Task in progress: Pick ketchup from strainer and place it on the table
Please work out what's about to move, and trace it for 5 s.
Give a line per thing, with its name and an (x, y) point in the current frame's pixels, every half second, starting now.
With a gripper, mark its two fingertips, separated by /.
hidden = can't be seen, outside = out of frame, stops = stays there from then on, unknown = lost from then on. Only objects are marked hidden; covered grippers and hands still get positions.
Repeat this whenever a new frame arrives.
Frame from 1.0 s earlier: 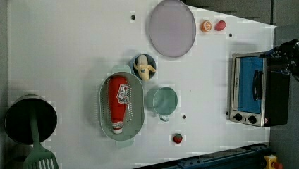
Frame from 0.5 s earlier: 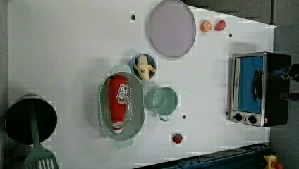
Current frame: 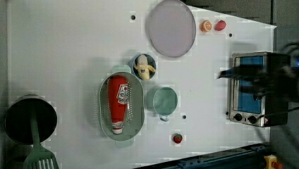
red plush ketchup bottle: (118, 102) (118, 102) (118, 102) (118, 102) (118, 100) (120, 102) (126, 102) (151, 86) (187, 72) (227, 60) (231, 63)
robot gripper: (218, 77)/(239, 90) (145, 107)/(161, 109) (113, 111)/(130, 115) (108, 112)/(126, 114) (108, 100)/(127, 102) (111, 101)/(125, 102) (115, 101)/(131, 103) (140, 83)/(157, 85) (175, 68)/(193, 72) (216, 57)/(233, 63) (220, 61)/(237, 67)

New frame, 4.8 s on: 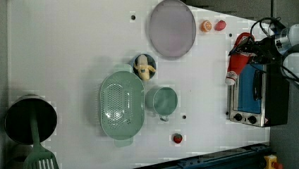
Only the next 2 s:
red plush ketchup bottle: (240, 57) (219, 72) (199, 86) (196, 88) (192, 90)
robot gripper: (228, 55)/(246, 62) (209, 70)/(224, 75) (191, 82)/(205, 87) (203, 70)/(218, 77) (214, 59)/(229, 69)

